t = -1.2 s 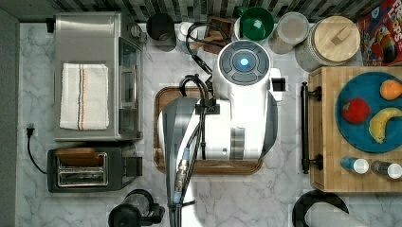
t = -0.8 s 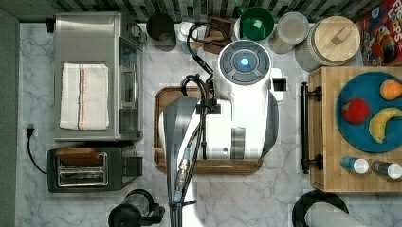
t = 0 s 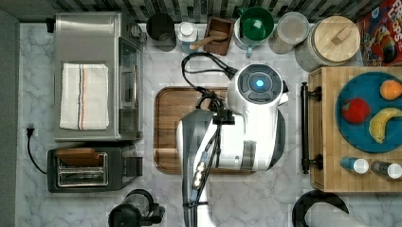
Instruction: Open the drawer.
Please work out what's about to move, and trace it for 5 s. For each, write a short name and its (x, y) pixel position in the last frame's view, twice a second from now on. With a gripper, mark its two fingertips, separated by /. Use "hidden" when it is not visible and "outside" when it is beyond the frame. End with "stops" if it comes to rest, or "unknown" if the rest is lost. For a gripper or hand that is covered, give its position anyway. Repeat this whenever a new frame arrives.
gripper: (251, 118)/(223, 106) (271, 116)/(241, 108) (303, 118)/(273, 114) (325, 128)/(296, 123) (329, 125)/(299, 121) (326, 122)/(297, 119) (325, 119)/(296, 116) (316, 123)/(288, 120) (313, 129)/(286, 127) (311, 130)/(285, 126) (310, 130)/(285, 122)

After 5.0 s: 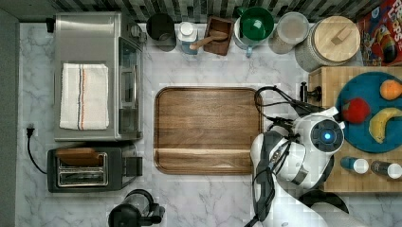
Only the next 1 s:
wooden drawer with black handle: (357, 129) (341, 129) (301, 129)
gripper: (310, 130)/(285, 122) (295, 127)/(271, 118) (254, 125)/(230, 119)

